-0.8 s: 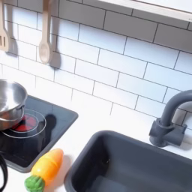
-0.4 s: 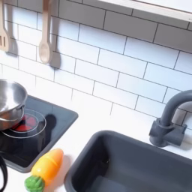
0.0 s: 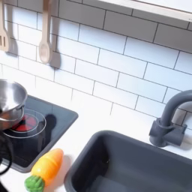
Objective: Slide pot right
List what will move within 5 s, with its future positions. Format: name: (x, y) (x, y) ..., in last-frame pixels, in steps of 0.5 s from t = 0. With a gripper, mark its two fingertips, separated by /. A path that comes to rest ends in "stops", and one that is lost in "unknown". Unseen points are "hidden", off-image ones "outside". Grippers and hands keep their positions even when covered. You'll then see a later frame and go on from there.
silver metal pot: (5, 104) (5, 104) (5, 104) (5, 104) (5, 104) (5, 104) (5, 104) (5, 104) (5, 104) (5, 104) (10, 110)
black robot gripper: outside outside outside (0, 106)/(11, 115) (0, 93)/(8, 102) (0, 88)/(4, 97) (0, 89)/(3, 98) (0, 92)/(6, 101) (0, 96)/(12, 105) (0, 101)/(14, 110) (0, 108)/(20, 117)

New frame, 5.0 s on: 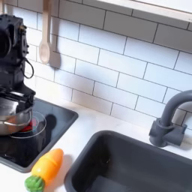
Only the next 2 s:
silver metal pot: (10, 110) (15, 114) (20, 119) (25, 123) (28, 124)
black robot gripper: (0, 108)/(20, 117) (5, 114)/(28, 123) (10, 119)/(37, 128) (17, 122)/(44, 132) (21, 111)/(49, 121)

